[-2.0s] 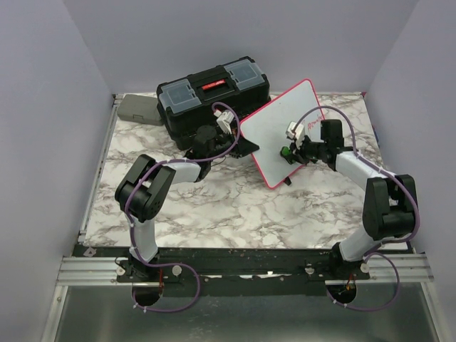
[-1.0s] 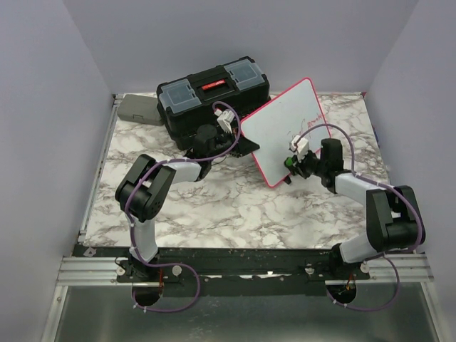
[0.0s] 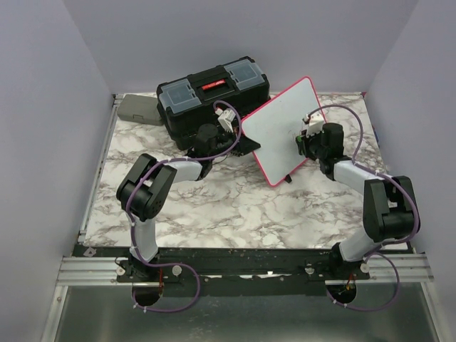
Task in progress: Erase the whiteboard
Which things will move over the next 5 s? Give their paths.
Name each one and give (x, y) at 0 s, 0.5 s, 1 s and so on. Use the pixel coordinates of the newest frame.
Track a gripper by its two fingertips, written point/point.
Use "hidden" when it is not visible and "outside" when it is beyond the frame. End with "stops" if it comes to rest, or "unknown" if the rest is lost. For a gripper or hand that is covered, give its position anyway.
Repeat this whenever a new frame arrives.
green and black eraser: (300, 144) (291, 147) (295, 143) (292, 143) (291, 140) (296, 135) (292, 138) (295, 136) (289, 139) stops
robot's right gripper: (301, 143)/(302, 142) (290, 148)/(291, 147) (296, 142)/(298, 142) (290, 147)/(291, 146) (292, 140)/(293, 140) (296, 135)/(297, 134) (291, 138)/(293, 137) (295, 134)/(297, 134) (289, 139)/(290, 139) (289, 136)/(290, 136) (296, 133)/(297, 132)

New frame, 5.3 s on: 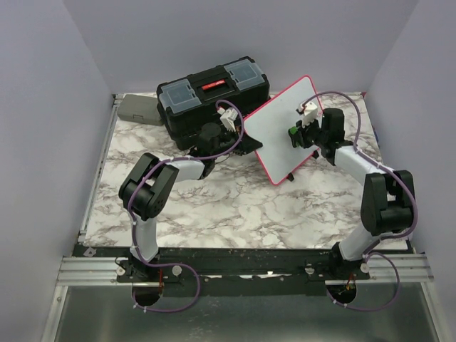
green and black eraser: (294, 135) (296, 136) (296, 140) (294, 145) (295, 147) (294, 148) (293, 145) (303, 138) (301, 135) stops
robot's right gripper: (292, 136)/(293, 135) (293, 137)/(294, 137) (295, 141)/(296, 141) (295, 145)/(296, 144) (296, 145)/(297, 144) (300, 143)/(301, 142) (289, 147)/(290, 146) (300, 139)/(301, 138) (298, 136)/(299, 135) (292, 139)/(293, 138) (303, 135)/(304, 134)

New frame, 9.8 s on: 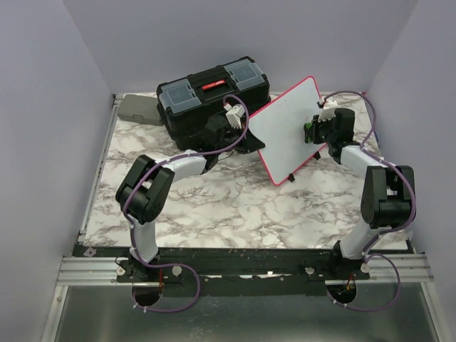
green and black eraser: (309, 131) (299, 136) (309, 133) (305, 142) (304, 145) (306, 143) (305, 143) (309, 138) (308, 133) (311, 122) (307, 122)
robot's right gripper: (309, 131)/(310, 130) (298, 135)/(299, 135) (307, 134)/(308, 133) (304, 141)/(306, 141) (302, 146)/(303, 146) (312, 141)/(313, 140) (305, 142)/(306, 141) (306, 137)/(307, 137) (308, 132)/(309, 132) (311, 120)/(312, 120) (298, 126)/(299, 125)

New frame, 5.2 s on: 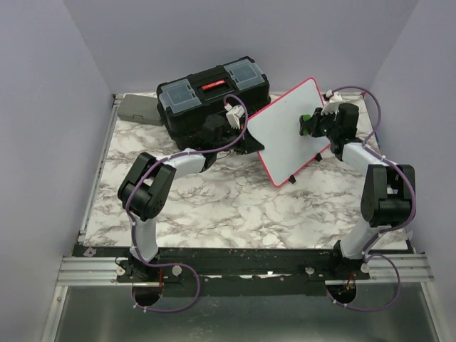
green and black eraser: (305, 124) (308, 122) (313, 121) (312, 124) (308, 129) (311, 136) (317, 137) (312, 139) (313, 135) (314, 132) (314, 129)
robot's right gripper: (305, 123)/(306, 123) (306, 121)/(307, 121) (313, 120)/(314, 120) (307, 126)/(308, 126) (308, 127)/(309, 127) (303, 141)/(304, 140) (319, 137)/(321, 137) (312, 137)/(313, 137) (315, 132)/(316, 132) (321, 130)/(323, 130) (311, 129)/(312, 129)

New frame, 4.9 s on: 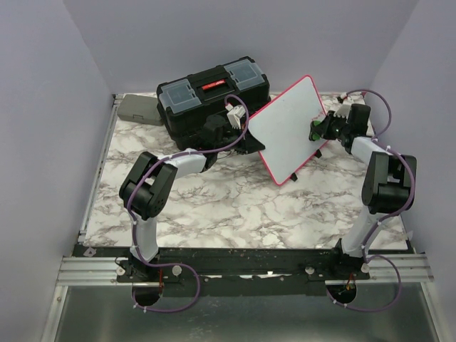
green and black eraser: (315, 130) (313, 128) (313, 127) (313, 126) (313, 126) (297, 127) (290, 119) (305, 123) (314, 130) (319, 128) (318, 127)
robot's right gripper: (313, 129)/(314, 129) (320, 128)/(321, 128) (310, 126)/(311, 126) (309, 127)/(311, 127) (309, 121)/(310, 121) (299, 129)/(300, 129) (281, 119)/(283, 118) (310, 122)/(311, 122) (312, 127)/(313, 127) (312, 130)/(313, 130) (317, 130)/(318, 129)

